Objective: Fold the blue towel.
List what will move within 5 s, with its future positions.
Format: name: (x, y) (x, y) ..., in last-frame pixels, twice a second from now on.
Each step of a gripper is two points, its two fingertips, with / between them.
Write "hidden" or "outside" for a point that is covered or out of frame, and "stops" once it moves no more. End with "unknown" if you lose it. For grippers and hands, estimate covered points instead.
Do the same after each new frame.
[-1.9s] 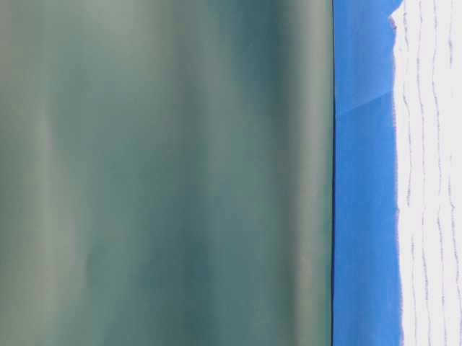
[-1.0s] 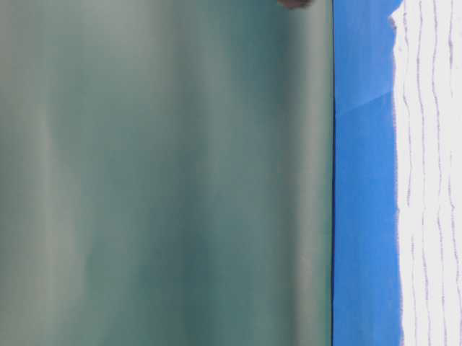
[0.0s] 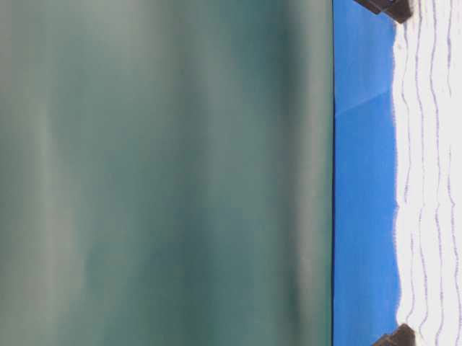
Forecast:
blue-striped white towel: (437, 195) (426, 191) (416, 187) (408, 183) (409, 179) (423, 177) (459, 177) (459, 177) (460, 177) (458, 170) (456, 162)
left gripper: (404, 325)/(413, 332) (380, 328)/(389, 334) (356, 332)/(364, 337) (339, 336)/(347, 341) (348, 341)/(354, 345) outside outside outside outside outside outside
right gripper: (378, 12)/(404, 19) (357, 14)/(376, 18) (335, 16)/(348, 16) (320, 16)/(327, 13) (323, 11)/(331, 7) outside outside outside outside outside outside

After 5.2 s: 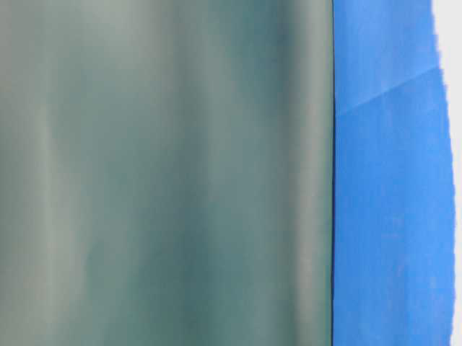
blue-striped white towel: (455, 159) (403, 169) (371, 165) (351, 116) (371, 47) (394, 49) (409, 68) (413, 107) (416, 147) (417, 160) (417, 160)
left gripper: outside outside (297, 292)/(306, 296) (270, 115)/(283, 119) (303, 0)/(315, 0) (335, 0)/(348, 0) (353, 42)/(370, 45) (353, 139)/(376, 146) (352, 236)/(383, 247) (327, 240)/(351, 249) (289, 197)/(298, 200)
right gripper: outside outside outside (224, 55)/(232, 51) outside outside outside outside (296, 179)/(302, 175) (283, 151)/(289, 148) (263, 110)/(269, 106)

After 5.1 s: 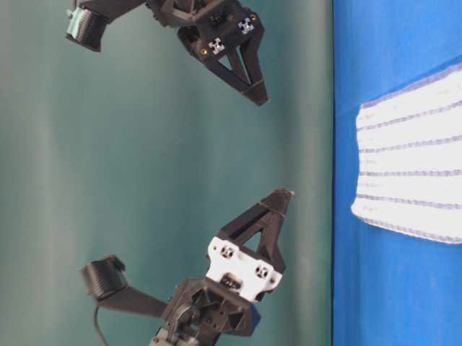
blue-striped white towel: (417, 160) (417, 160) (417, 160) (413, 159) (406, 157) (398, 155) (388, 154) (384, 149) (391, 141) (416, 141) (448, 148)
left gripper: (283, 190)/(290, 193) (327, 193)/(334, 195) (361, 193)/(367, 196) (354, 191)/(361, 194) (333, 188)/(340, 191) (312, 185)/(319, 188) (291, 181)/(298, 184) (292, 181)/(301, 185) (325, 188)/(336, 194) (389, 203)/(401, 210) (417, 207)/(460, 226)
right gripper: (260, 104)/(266, 100) (318, 119)/(324, 116) (363, 130)/(369, 126) (363, 130)/(369, 126) (343, 128)/(349, 124) (323, 125)/(328, 122) (302, 118)/(308, 114) (297, 103)/(305, 98) (315, 77)/(325, 72) (384, 70)/(395, 64) (412, 57)/(451, 46)

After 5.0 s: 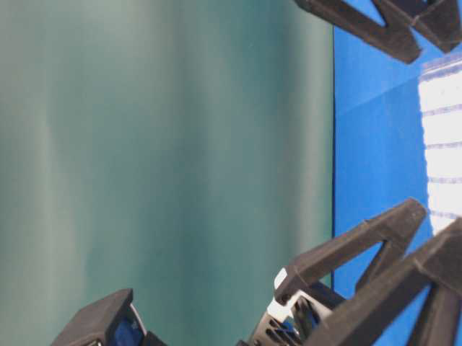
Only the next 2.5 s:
left gripper: (419, 207)/(461, 225) (320, 237)/(361, 282) (240, 291)/(256, 334) outside outside outside
right gripper: (414, 57)/(453, 46) (314, 57)/(356, 38) (202, 10)/(212, 6) outside outside outside

